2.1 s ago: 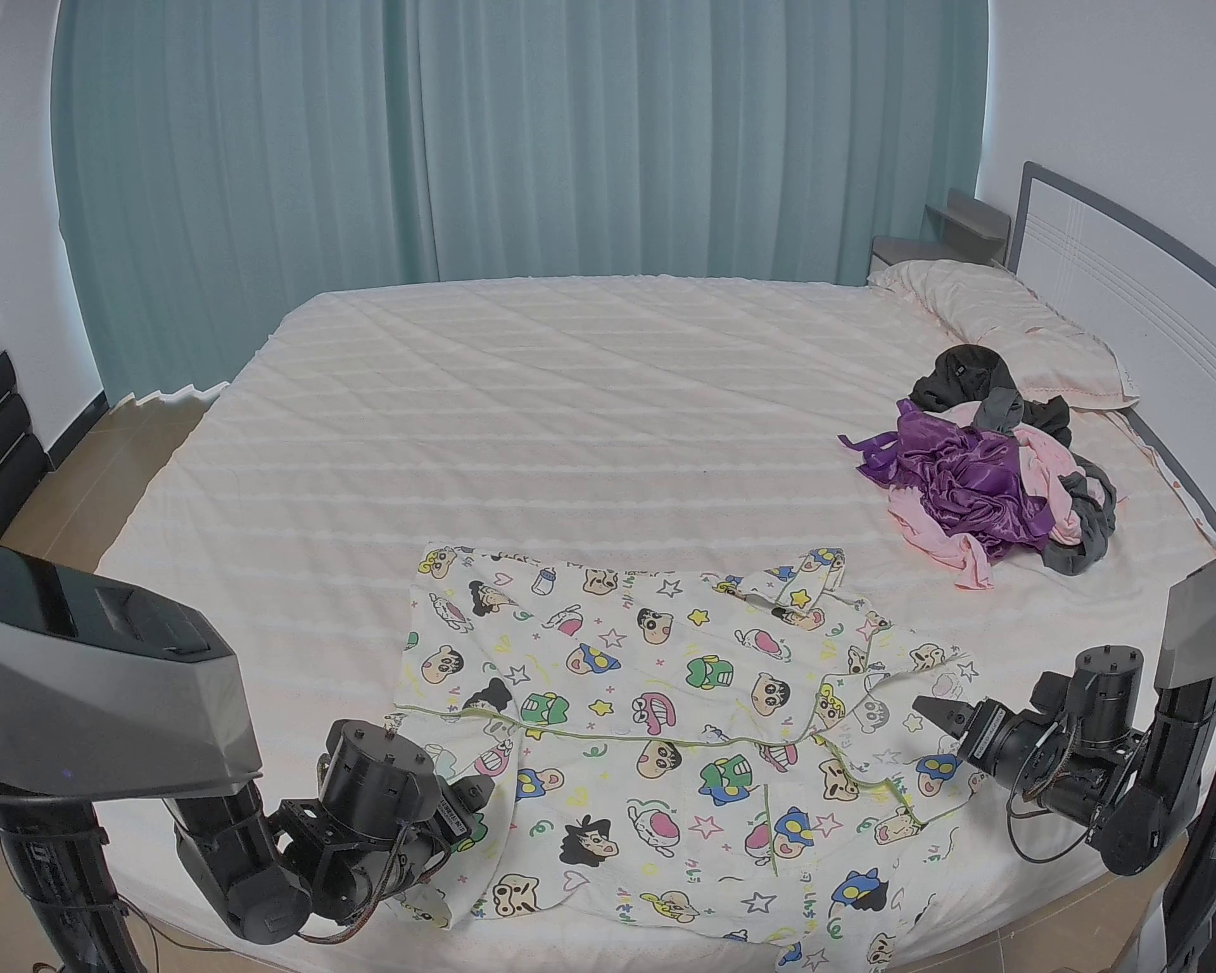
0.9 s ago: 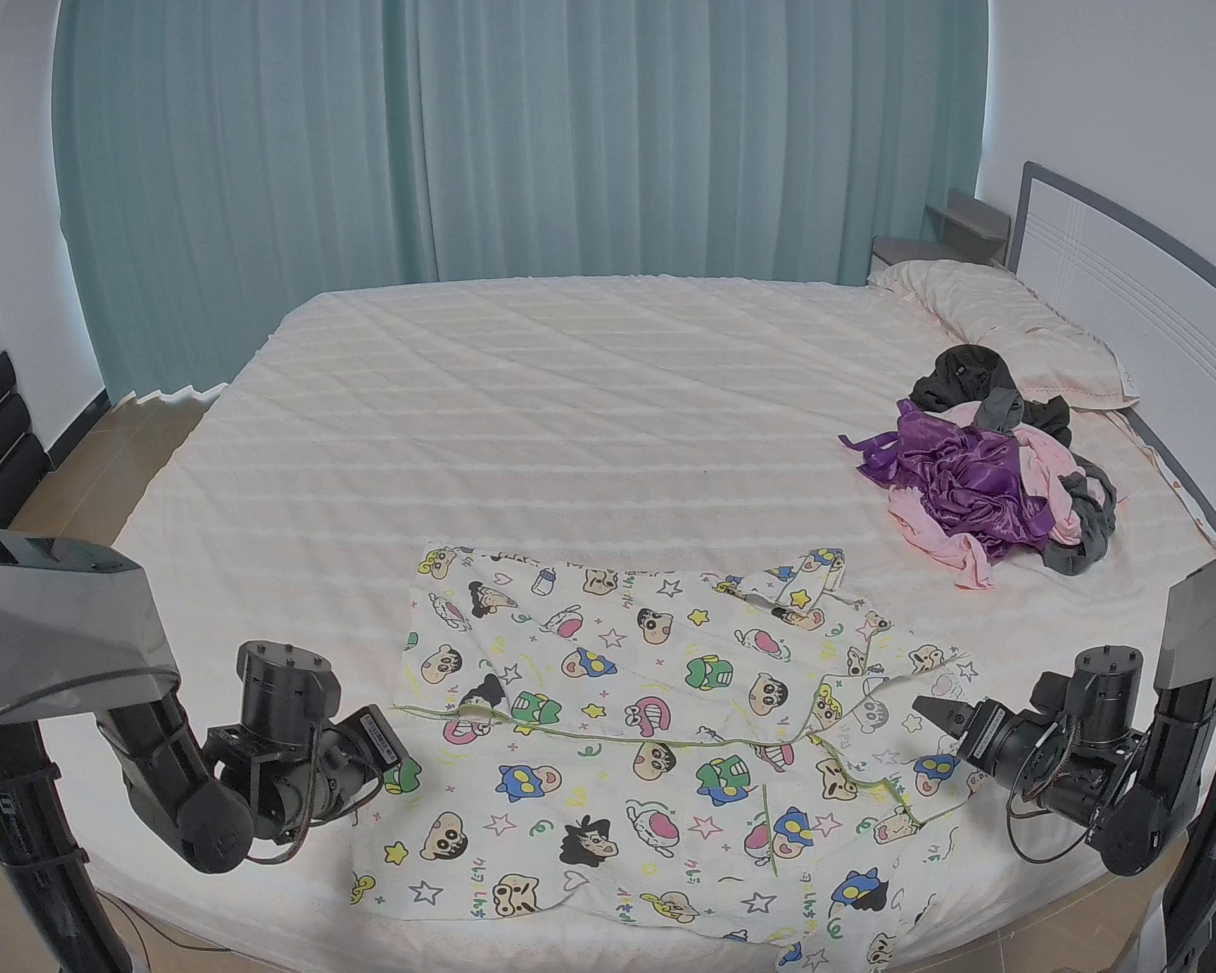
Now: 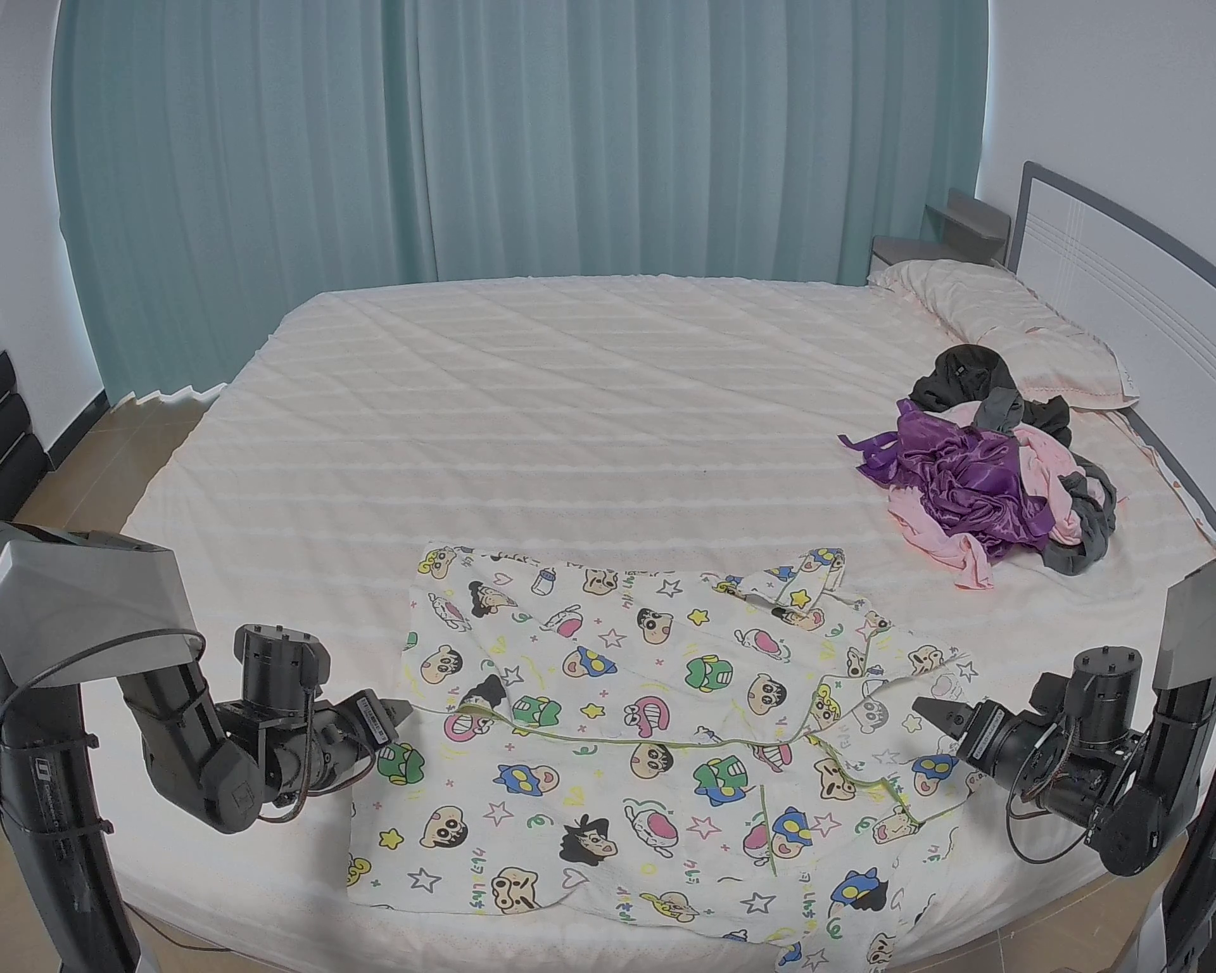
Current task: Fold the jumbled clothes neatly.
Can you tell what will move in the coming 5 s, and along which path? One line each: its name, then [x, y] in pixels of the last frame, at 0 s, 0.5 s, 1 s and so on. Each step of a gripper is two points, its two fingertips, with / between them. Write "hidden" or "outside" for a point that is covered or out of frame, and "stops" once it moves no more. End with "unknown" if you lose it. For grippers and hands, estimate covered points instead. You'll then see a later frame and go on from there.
white cartoon-print pajama shirt: [663, 751] [663, 751] [663, 751] [662, 751] [660, 751] [657, 751] [657, 751] [657, 751] [653, 764] [650, 781] [651, 780]
robot's left gripper: [358, 735]/[404, 710] [343, 693]/[407, 650] [388, 680]/[453, 643] [407, 689]/[410, 688] [383, 686]/[386, 684] [370, 691]/[375, 688] [307, 701]/[375, 665] [270, 745]/[337, 703] [273, 767]/[337, 718] [277, 781]/[341, 733] [285, 791]/[349, 742]
robot's right gripper: [919, 703]/[971, 737] [916, 705]/[969, 739] [912, 709]/[966, 742] [909, 713]/[964, 745] [908, 714]/[963, 746] [907, 714]/[963, 746] [911, 692]/[963, 729] [840, 614]/[896, 654] [764, 557]/[821, 605] [761, 570]/[813, 621] [751, 593]/[802, 642]

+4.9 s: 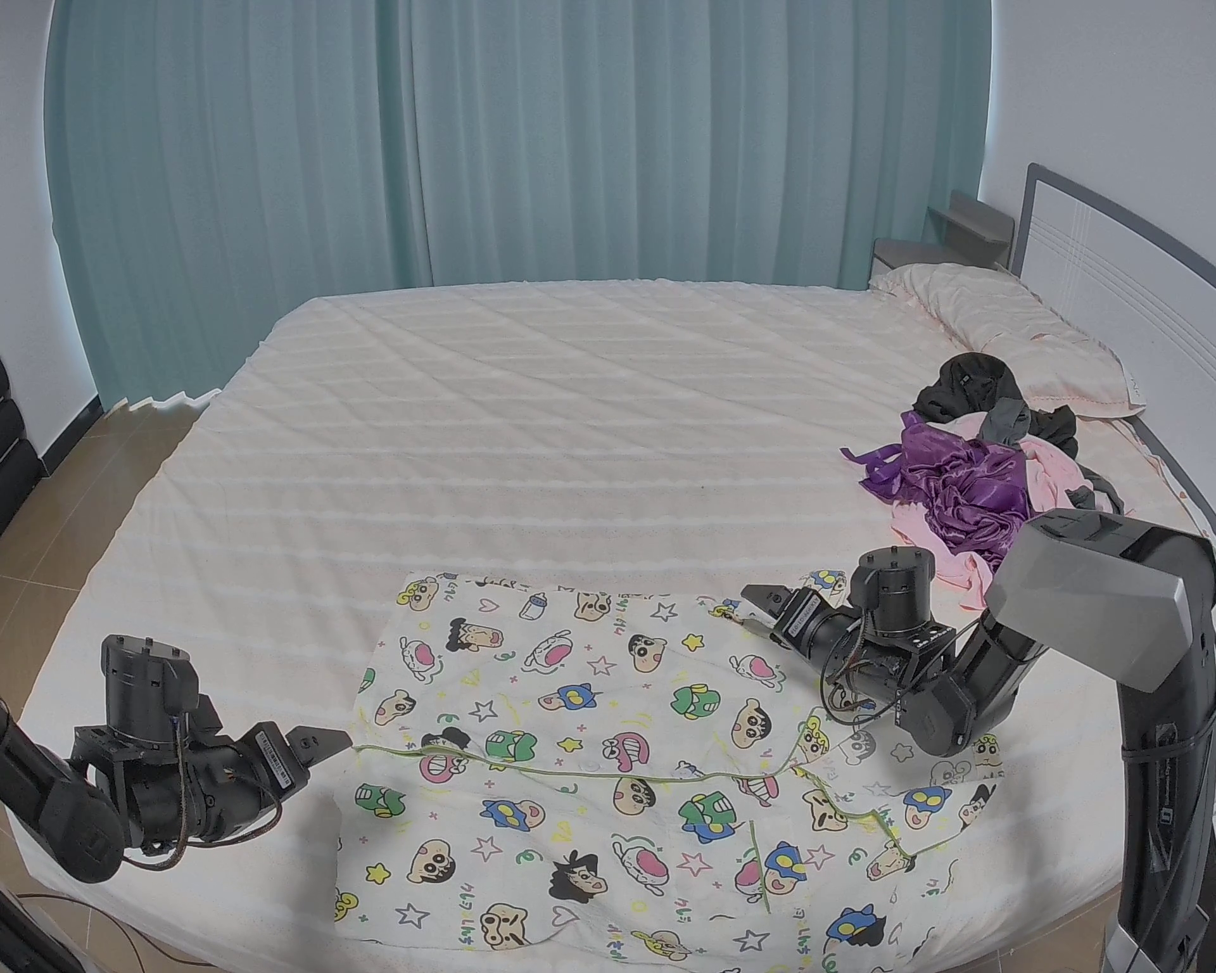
white cartoon-print pajama shirt: [650, 781] [653, 778] [656, 775] [656, 775] [656, 775] [659, 772] [661, 770] [661, 770] [661, 770] [661, 768] [665, 726]
robot's left gripper: [282, 789]/[347, 742] [290, 793]/[355, 744] [293, 795]/[356, 744] [294, 799]/[358, 749] [294, 800]/[358, 750] [294, 800]/[358, 750] [295, 801]/[358, 749] [295, 801]/[358, 749] [295, 804]/[358, 752] [304, 814]/[369, 766] [318, 828]/[385, 780]
robot's right gripper: [751, 591]/[802, 641] [747, 569]/[798, 618] [776, 464]/[818, 516] [806, 520]/[857, 553] [811, 568]/[831, 577] [858, 537]/[860, 538] [872, 514]/[874, 515] [885, 517]/[887, 519] [923, 555]/[926, 557] [933, 613]/[986, 648] [961, 657]/[1002, 706]

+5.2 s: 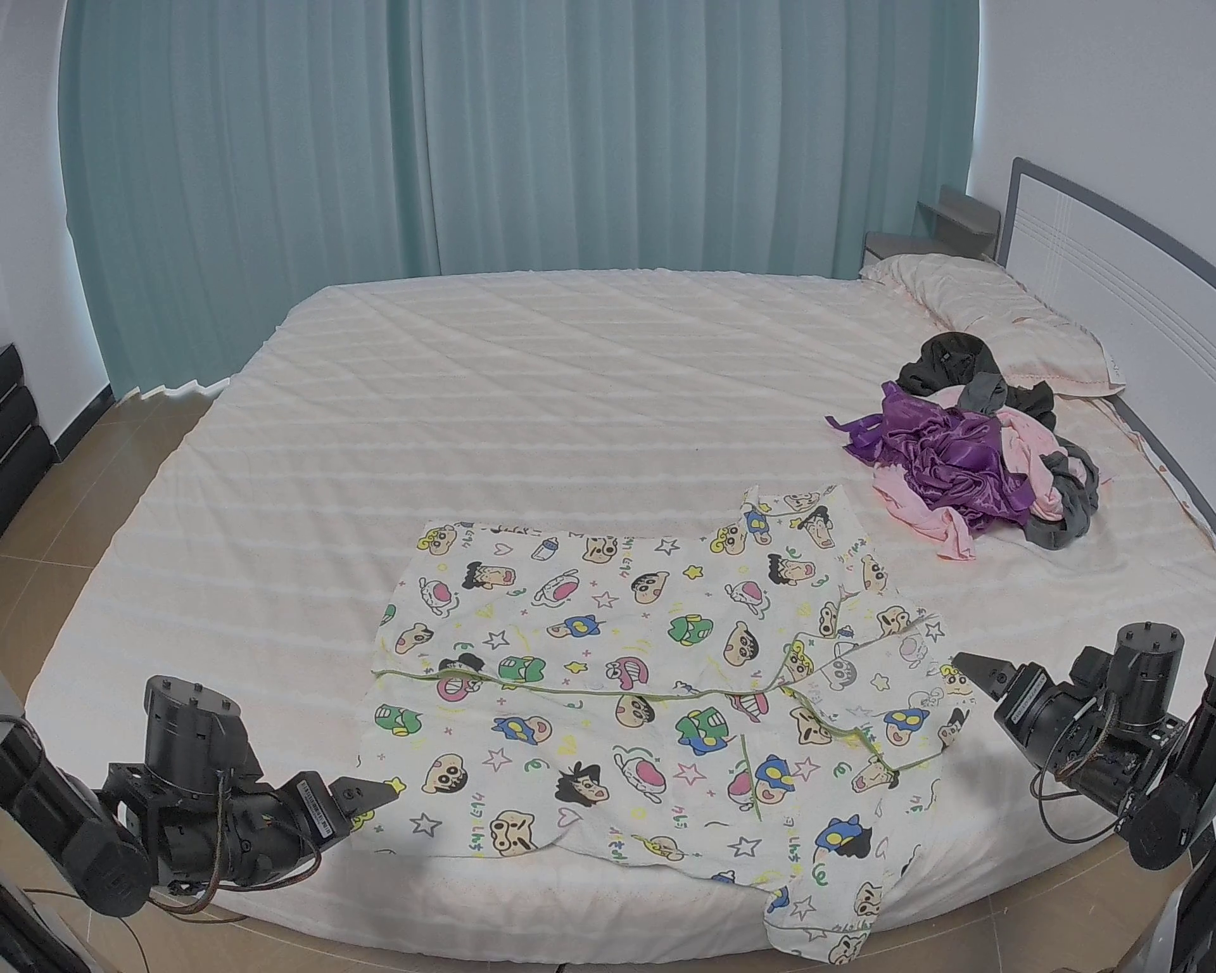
white cartoon-print pajama shirt: [667, 703] [667, 695] [667, 686] [668, 686] [668, 686] [669, 686] [670, 680] [673, 663] stops
robot's left gripper: [323, 839]/[392, 794] [333, 865]/[405, 823] [356, 833]/[422, 784] [367, 820]/[418, 781] [373, 789]/[375, 786] [359, 786]/[362, 784] [351, 777]/[354, 774] [358, 765]/[361, 762] [362, 772]/[365, 769] stops
robot's right gripper: [959, 659]/[1000, 708] [933, 691]/[980, 736] [925, 694]/[973, 738] [920, 702]/[969, 744] [898, 746]/[953, 782] [870, 763]/[931, 784] [905, 723]/[908, 724] [892, 662]/[896, 663] [904, 698]/[959, 713] [921, 734]/[975, 748] [868, 809]/[929, 816]

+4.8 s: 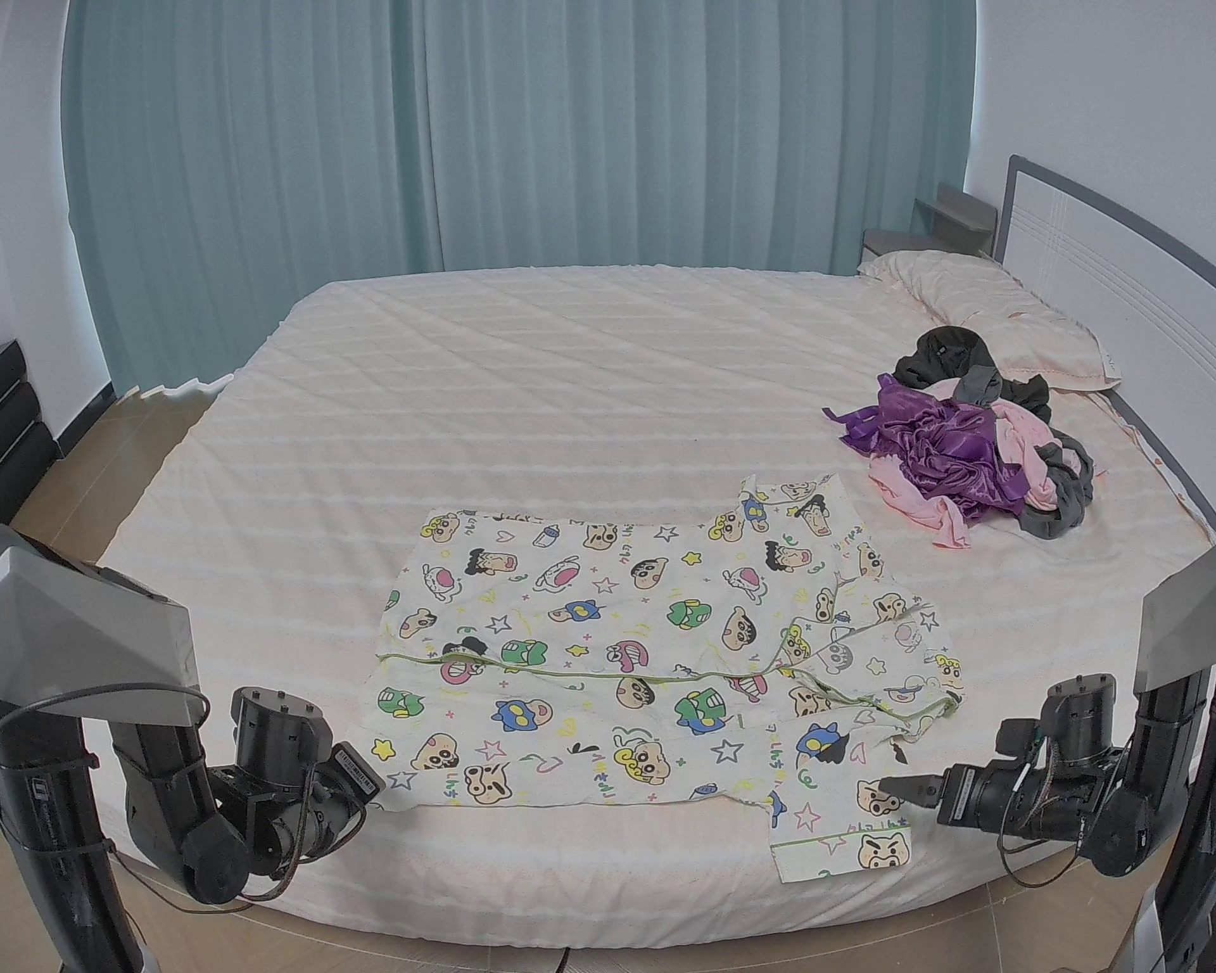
white cartoon-print pajama shirt: [675, 663] [675, 663] [675, 663] [675, 664] [674, 670] [670, 691] [669, 707] [668, 724] [668, 729] [667, 707] [665, 678]
robot's left gripper: [361, 781]/[364, 778] [361, 781]/[364, 779] [361, 782]/[364, 780] [361, 783]/[364, 780] [362, 786]/[365, 783] [350, 803]/[353, 801] [365, 852]/[369, 851] [357, 895]/[362, 895] [362, 913]/[367, 913] [365, 820]/[369, 819] [375, 734]/[379, 731]
robot's right gripper: [885, 780]/[943, 790] [851, 829]/[911, 837] [840, 832]/[900, 844] [843, 838]/[890, 854] [877, 853]/[880, 854] [908, 870]/[912, 871] [930, 895]/[933, 895] [946, 909]/[949, 909] [956, 920]/[960, 919] [956, 838]/[960, 838] [940, 735]/[943, 736]

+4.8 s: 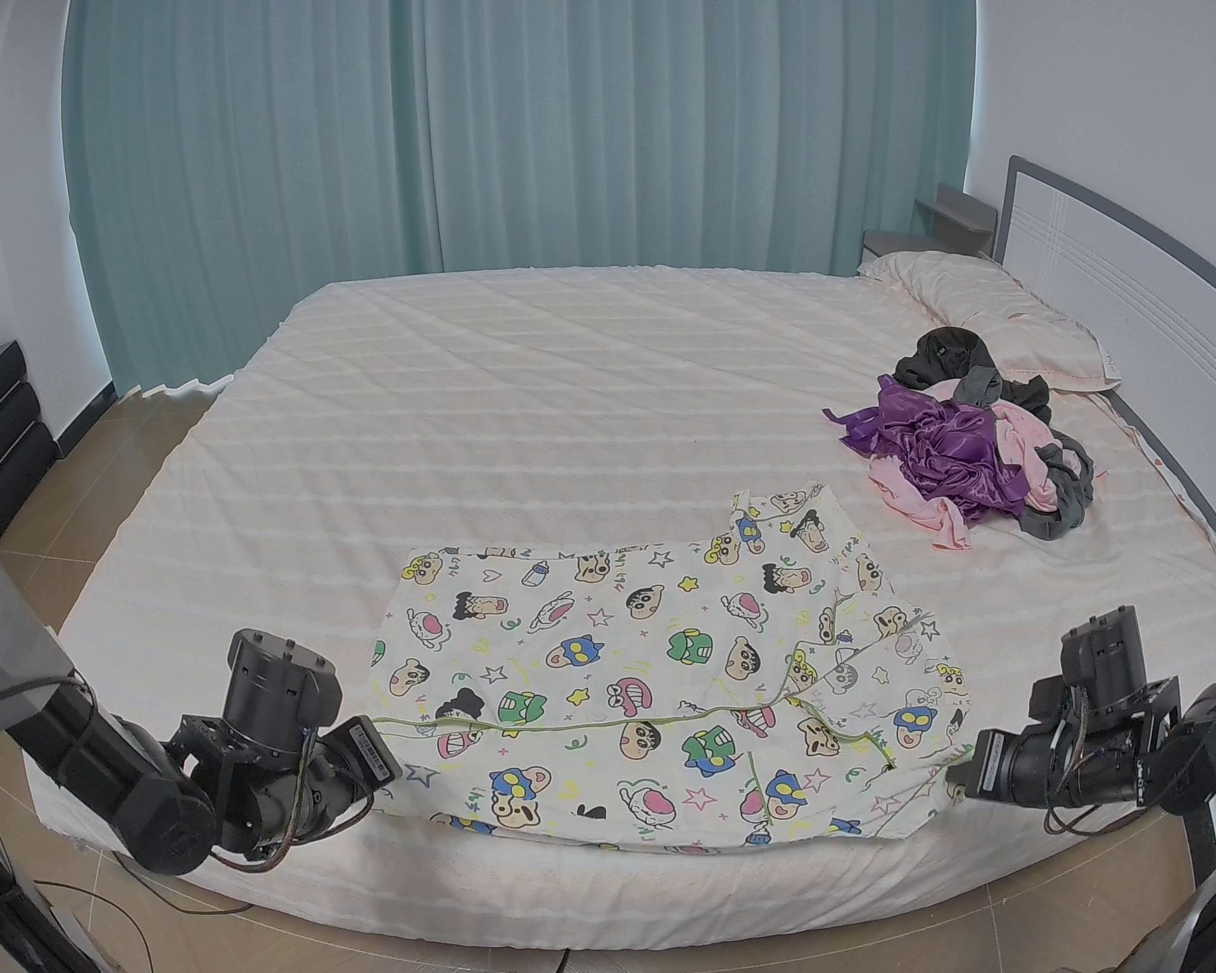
white cartoon-print pajama shirt: [665, 684] [665, 669] stops
robot's left gripper: [373, 763]/[377, 761] [390, 703]/[393, 700] [398, 677]/[401, 674] [390, 688]/[409, 663] [347, 727]/[400, 658] [322, 742]/[373, 667] [322, 746]/[372, 671] [321, 753]/[372, 679] [324, 762]/[375, 688] [325, 764]/[375, 690] [332, 768]/[385, 695]
robot's right gripper: [950, 775]/[954, 776] [922, 686]/[926, 688] [904, 656]/[907, 659] [883, 632]/[902, 653] [877, 609]/[920, 676] [851, 609]/[902, 670] [871, 659]/[875, 662] [895, 668]/[898, 671] [911, 707]/[914, 709] [874, 719]/[951, 764] [845, 682]/[914, 735]

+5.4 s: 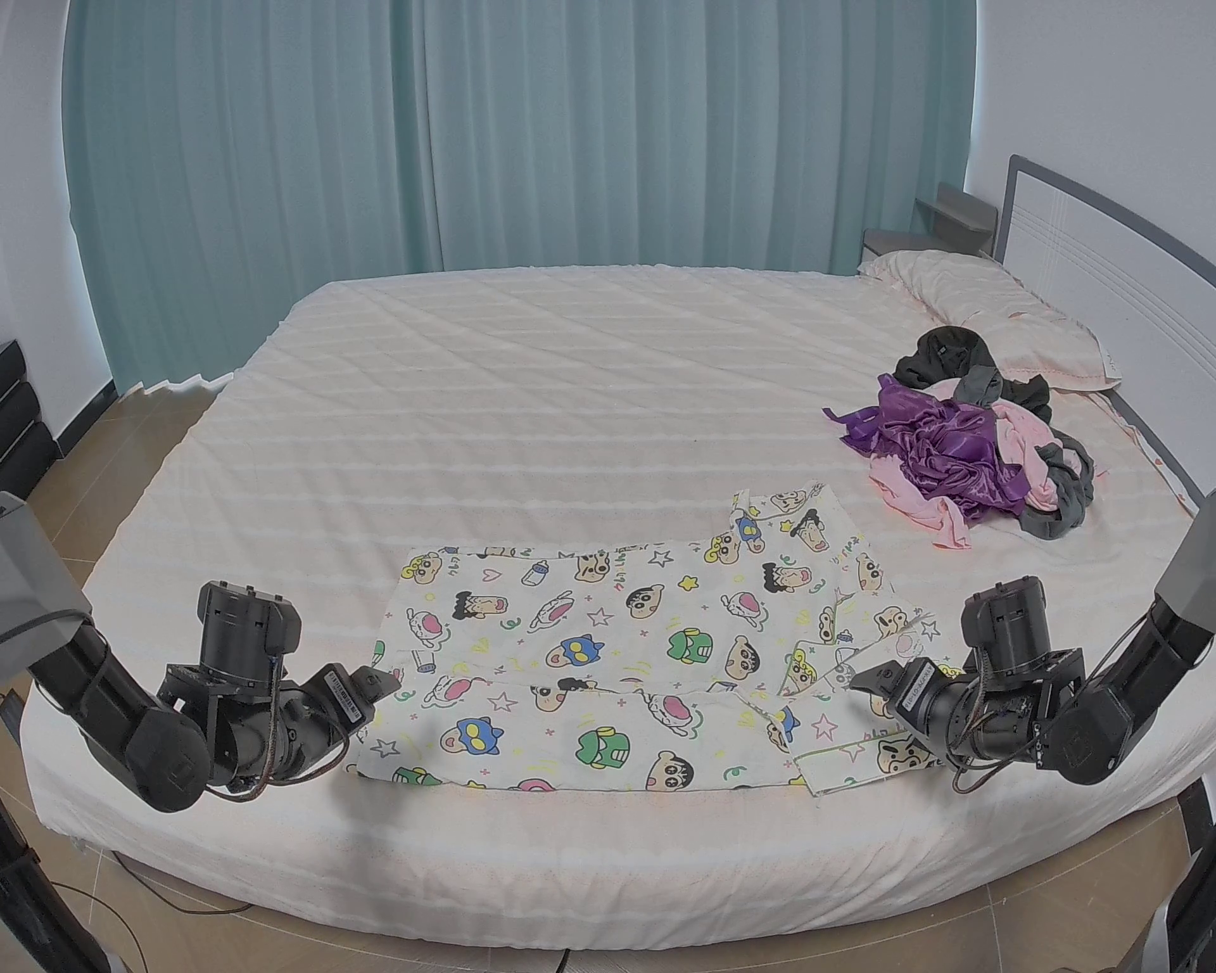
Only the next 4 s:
white cartoon-print pajama shirt: [667, 661] [667, 661] [667, 661] [665, 661] [661, 665] [659, 667] [659, 667] [659, 699] [663, 740]
robot's left gripper: [326, 742]/[394, 687] [346, 721]/[427, 711] [347, 736]/[426, 728] [376, 753]/[380, 753] [363, 786]/[367, 786] [327, 793]/[401, 786] [310, 758]/[383, 725] [305, 730]/[371, 680] [308, 733]/[374, 683]
robot's right gripper: [856, 683]/[916, 738] [873, 686]/[929, 738] [865, 696]/[923, 746] [864, 696]/[923, 746] [865, 698]/[924, 747] [867, 698]/[925, 748] [901, 671]/[957, 722] stops

